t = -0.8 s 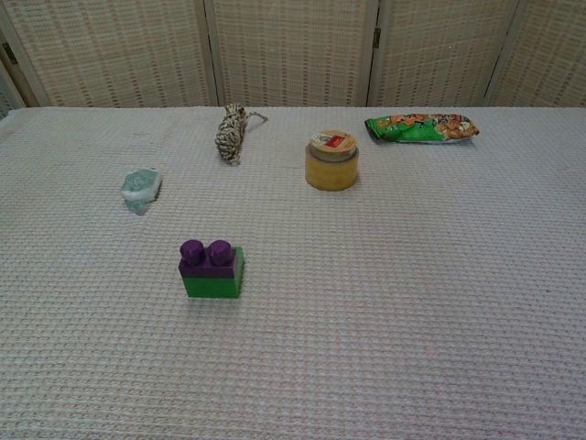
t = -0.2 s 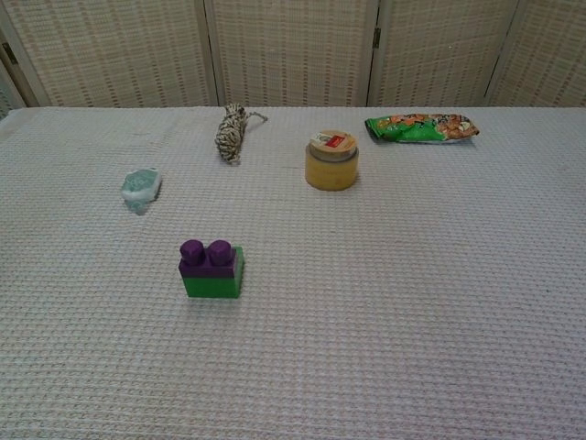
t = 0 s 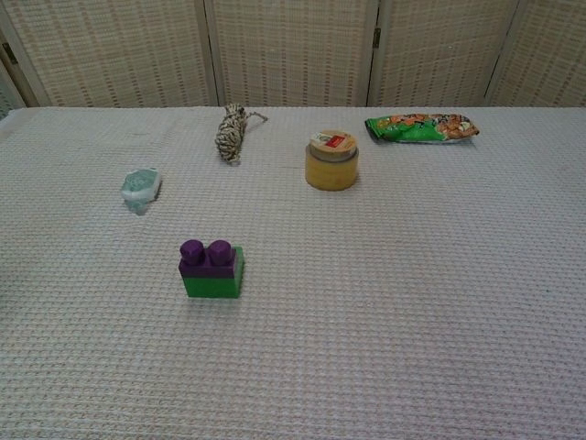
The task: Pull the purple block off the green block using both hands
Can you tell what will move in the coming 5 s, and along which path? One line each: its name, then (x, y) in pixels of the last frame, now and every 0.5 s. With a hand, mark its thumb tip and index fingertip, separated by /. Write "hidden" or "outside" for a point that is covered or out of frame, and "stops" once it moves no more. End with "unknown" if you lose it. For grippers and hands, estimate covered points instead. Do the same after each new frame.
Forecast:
purple toy block: (208, 260) (208, 260) (208, 260) (208, 260) (208, 260) (210, 261) (217, 257) (191, 218) (145, 142) (152, 100) (173, 87)
green toy block: (213, 272) (213, 272) (213, 272) (213, 272) (213, 272) (215, 273) (221, 268) (200, 229) (165, 160) (176, 123) (200, 111)
left robot hand: outside outside (101, 275)/(125, 231) (154, 274)/(171, 235) (179, 276)/(193, 244) (192, 276)/(202, 246) (203, 275)/(210, 243) (179, 239)/(181, 205) (139, 173)/(129, 132) (150, 136)/(135, 95) (173, 125)/(155, 86)
right robot hand: outside outside outside outside outside outside outside outside outside (468, 196)/(437, 136) (391, 193)/(366, 147)

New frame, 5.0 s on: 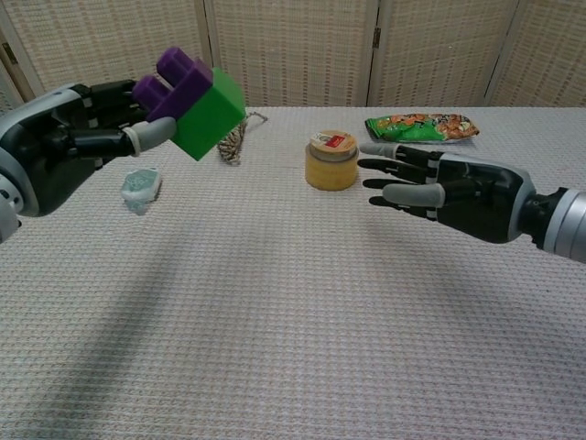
purple toy block: (174, 86) (207, 115) (251, 132) (288, 143) (289, 152) (292, 122) (257, 74) (170, 163) (152, 252) (162, 269) (169, 269)
green toy block: (201, 111) (232, 136) (274, 153) (308, 165) (311, 176) (310, 184) (323, 189) (430, 191) (518, 234) (525, 248) (498, 256)
left robot hand: (174, 125)/(156, 86) (207, 150)/(188, 113) (250, 168)/(231, 130) (284, 179)/(266, 139) (287, 187)/(269, 150) (282, 160)/(266, 122) (247, 115)/(229, 80) (156, 192)/(148, 149) (134, 270)/(144, 238) (145, 284)/(154, 253) (138, 269)/(156, 197)
right robot hand: (384, 192)/(360, 148) (353, 169)/(331, 127) (338, 168)/(321, 132) (328, 166)/(315, 134) (322, 177)/(312, 141) (320, 183)/(313, 150) (336, 189)/(328, 153) (438, 200)/(409, 163) (524, 247)/(493, 211) (530, 262)/(500, 227) (552, 243)/(501, 170)

